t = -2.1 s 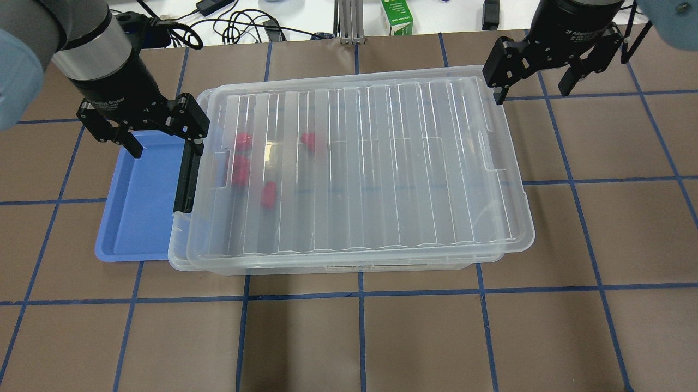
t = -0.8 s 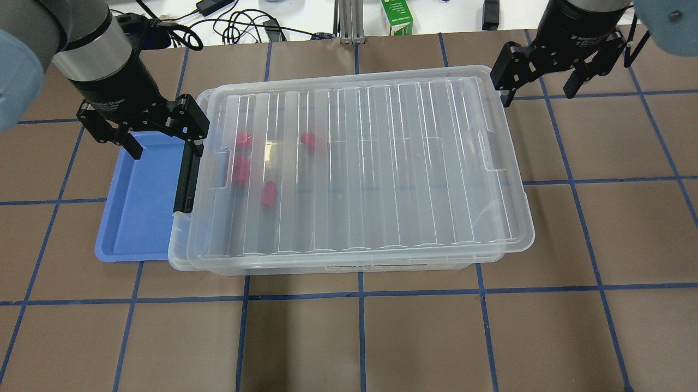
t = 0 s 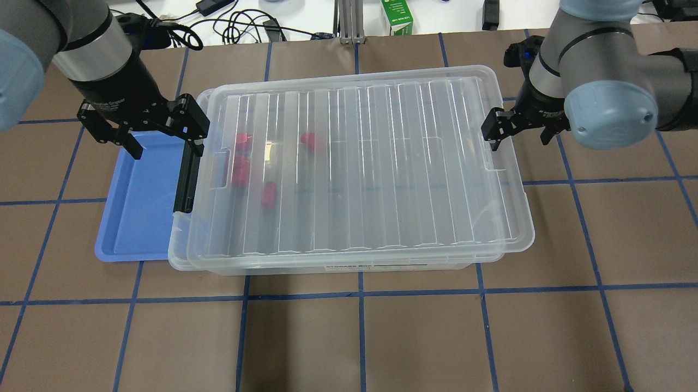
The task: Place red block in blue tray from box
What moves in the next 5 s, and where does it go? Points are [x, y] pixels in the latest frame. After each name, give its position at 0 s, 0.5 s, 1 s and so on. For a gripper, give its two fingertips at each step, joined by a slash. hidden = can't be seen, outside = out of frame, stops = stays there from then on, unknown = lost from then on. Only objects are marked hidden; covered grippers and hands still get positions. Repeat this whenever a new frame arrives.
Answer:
clear plastic box lid: [357, 163] [361, 163] [376, 163] [401, 162] [431, 161] [450, 160] [461, 160] stops
robot's left gripper: [144, 155]/[199, 152] [143, 156]/[199, 152] [143, 155]/[199, 152] [144, 155]/[200, 151] [147, 154]/[203, 150] [150, 152]/[205, 148] [154, 151]/[207, 148] [175, 153]/[223, 153] [204, 163]/[246, 169] [223, 166]/[261, 174] [238, 178]/[265, 184]
robot's right gripper: [496, 145]/[542, 141] [497, 144]/[544, 138] [523, 138]/[570, 133] [551, 136]/[598, 131] [581, 136]/[629, 132] [600, 138]/[649, 134] [616, 136]/[666, 132] [619, 122]/[671, 119] [636, 101]/[697, 97] [557, 96]/[620, 96] [502, 106]/[564, 107]

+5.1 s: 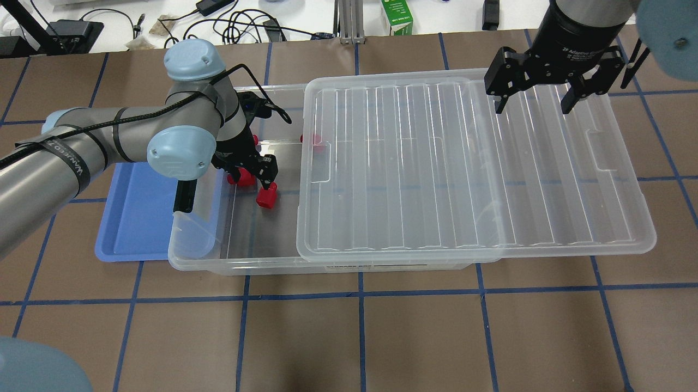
red block: [267, 195] [266, 196] [266, 197] [265, 190] [260, 176] [216, 144] [137, 127] [136, 151] [148, 177] [156, 190] [159, 193]
robot's left gripper: [240, 180]/[267, 187] [248, 190]/[274, 197] [252, 194]/[277, 200] [262, 195]/[275, 198] [258, 177]/[271, 179] [215, 135]/[231, 136] [130, 130]/[146, 129] [125, 160]/[140, 158] [145, 182]/[158, 180] [153, 197]/[166, 195] [156, 201]/[169, 199]
robot's right gripper: [500, 108]/[561, 109] [497, 105]/[557, 105] [497, 104]/[558, 104] [497, 104]/[558, 104] [498, 104]/[558, 104] [503, 101]/[563, 100] [559, 85]/[622, 84] [643, 84]/outside outside [680, 135]/outside [647, 156]/[693, 150]

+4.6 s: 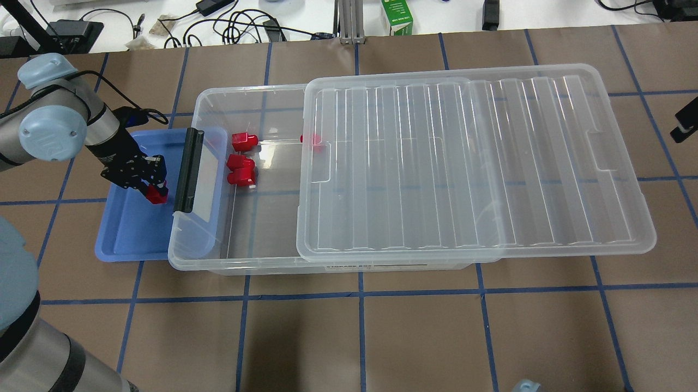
clear plastic box lid: [462, 160] [460, 160] [457, 160] [431, 160] [393, 162] [364, 163] [348, 165] stops
robot's left gripper: [154, 199]/[167, 196] [156, 201]/[169, 199] [144, 199]/[174, 193] [121, 176]/[158, 170] [89, 132]/[133, 124] [125, 120]/[179, 112] [146, 145]/[203, 134] [149, 166]/[206, 156] [152, 166]/[207, 161] [143, 165]/[199, 162] [142, 164]/[198, 162]
robot's right gripper: [670, 142]/outside [643, 156]/[689, 151] [625, 155]/[670, 152] [597, 150]/[641, 148] [551, 142]/[596, 141] [519, 137]/[564, 136] [504, 140]/[549, 137] [507, 127]/[554, 122] [529, 99]/[584, 94] [531, 98]/[592, 94] [484, 97]/[546, 95]

